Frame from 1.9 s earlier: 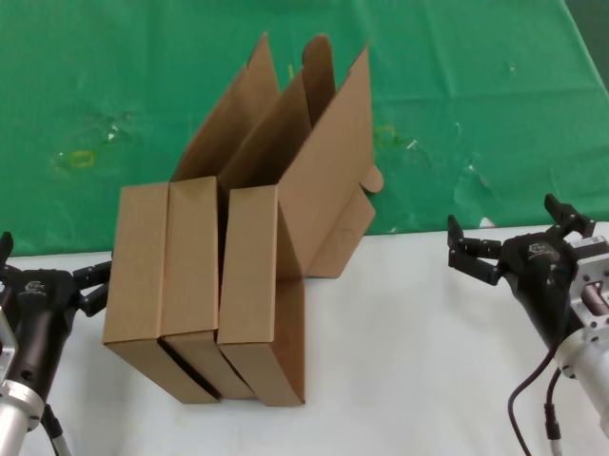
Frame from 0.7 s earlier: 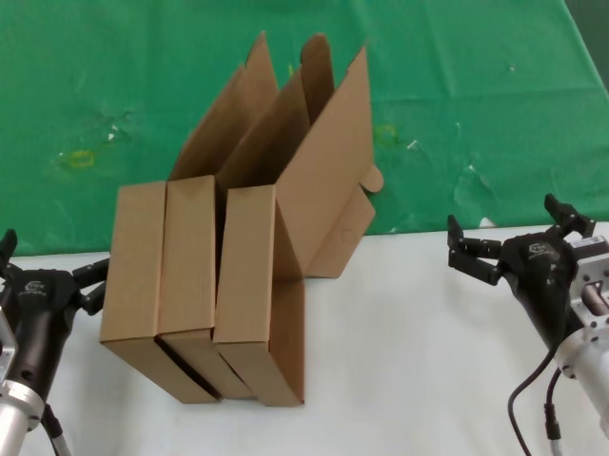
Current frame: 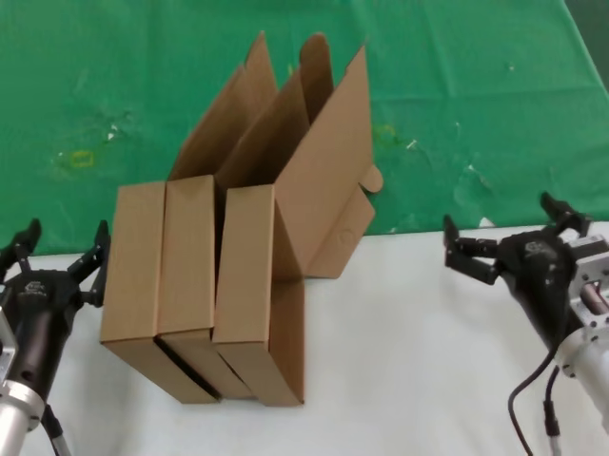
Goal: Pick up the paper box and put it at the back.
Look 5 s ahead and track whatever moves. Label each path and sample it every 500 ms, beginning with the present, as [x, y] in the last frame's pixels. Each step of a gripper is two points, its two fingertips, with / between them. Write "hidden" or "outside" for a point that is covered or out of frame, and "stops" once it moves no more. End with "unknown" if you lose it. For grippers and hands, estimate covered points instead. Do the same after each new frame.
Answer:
open brown cardboard box: [292, 242] [292, 242] [292, 242] [292, 242] [292, 242] [292, 242] [292, 240] [293, 237] [317, 203] [414, 113] [528, 52]
left gripper: [36, 220]/[104, 221] [55, 218]/[86, 218] [66, 217]/[76, 217] stops
right gripper: [447, 217]/[544, 195] [393, 329]/[447, 248] [339, 406]/[364, 289] [286, 429]/[303, 311] [259, 431]/[274, 316] [253, 417]/[270, 320] [252, 400]/[267, 333] [252, 382]/[263, 350] [285, 344]/[292, 333] [391, 247]/[396, 238] [509, 158]/[513, 150]

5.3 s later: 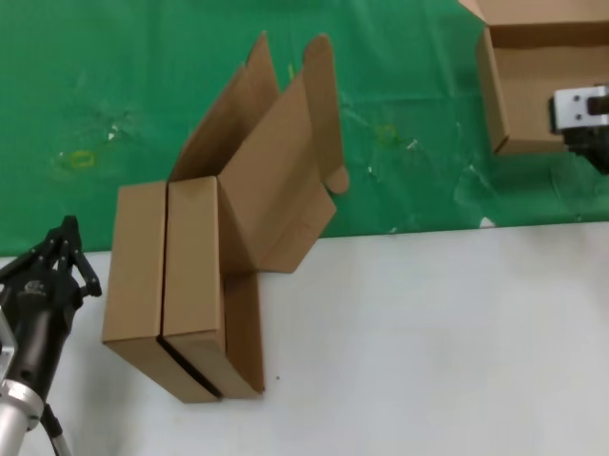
open brown cardboard box: [559, 53] [540, 65] [525, 66] [521, 67] [523, 68] [518, 65] [523, 64] [524, 64] [515, 83] [506, 102] [506, 102]
right gripper: [556, 150]/[558, 142] [529, 155]/[531, 146] [517, 156]/[519, 148] [515, 157]/[517, 148] [518, 157]/[520, 149] [516, 155]/[518, 147] [522, 155]/[524, 146] [526, 153]/[528, 144] [529, 161]/[528, 135] [533, 173]/[528, 123] [540, 182]/[529, 104]

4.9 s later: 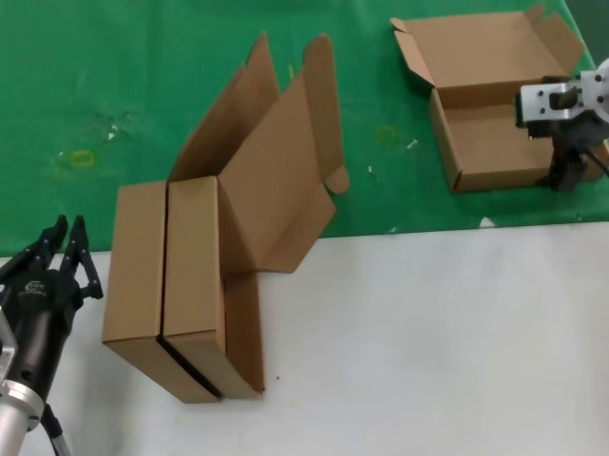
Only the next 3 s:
left gripper: [63, 217]/[79, 217] [43, 218]/[98, 219] [22, 225]/[113, 226] [11, 231]/[120, 232] stops
right gripper: [539, 181]/[528, 106] [545, 186]/[533, 97] [512, 194]/[505, 107] [432, 214]/[441, 131] [389, 225]/[421, 150] [399, 221]/[456, 165] [408, 217]/[491, 180]

